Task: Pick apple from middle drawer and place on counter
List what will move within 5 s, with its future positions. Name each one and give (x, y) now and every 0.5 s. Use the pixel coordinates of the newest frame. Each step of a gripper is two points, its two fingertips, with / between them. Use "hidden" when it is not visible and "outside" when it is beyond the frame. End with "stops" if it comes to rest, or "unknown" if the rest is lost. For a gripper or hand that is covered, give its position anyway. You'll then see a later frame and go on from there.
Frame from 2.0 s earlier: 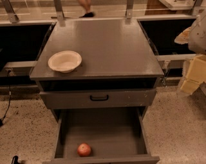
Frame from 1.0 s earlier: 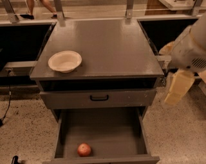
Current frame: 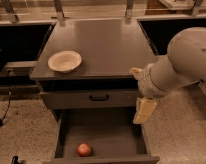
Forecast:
robot gripper: (130, 70)/(136, 122) (112, 82)/(119, 130) (98, 99)/(102, 141) (97, 103)/(102, 143) (93, 108)/(97, 147) (89, 116)/(92, 151) (84, 126)/(88, 154) (82, 135)/(86, 152) (80, 139)/(84, 156) (79, 141)/(83, 156) (78, 142)/(82, 157)

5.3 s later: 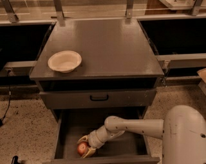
red apple: (84, 149) (89, 143) (94, 137) (102, 130) (108, 124) (107, 116) (106, 95) (106, 89) (107, 79) (109, 66) (112, 51)
robot gripper: (78, 143)/(82, 157) (83, 136)/(85, 152) (88, 130)/(89, 146) (97, 121)/(96, 139) (102, 115)/(101, 133) (100, 107)/(100, 127) (98, 86)/(98, 108) (98, 79)/(98, 101) (100, 70)/(99, 90) (103, 57)/(102, 75) (107, 44)/(104, 58)

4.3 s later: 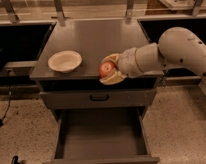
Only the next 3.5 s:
red apple: (108, 70) (111, 56) (115, 41) (118, 30) (119, 32) (119, 37) (120, 42) (121, 45)
robot gripper: (102, 62)/(101, 81) (105, 49)/(103, 64) (109, 35)/(106, 46) (112, 26)/(109, 33) (113, 29)/(110, 34) (113, 34)/(110, 40) (112, 38)/(108, 45) (113, 38)/(107, 47)

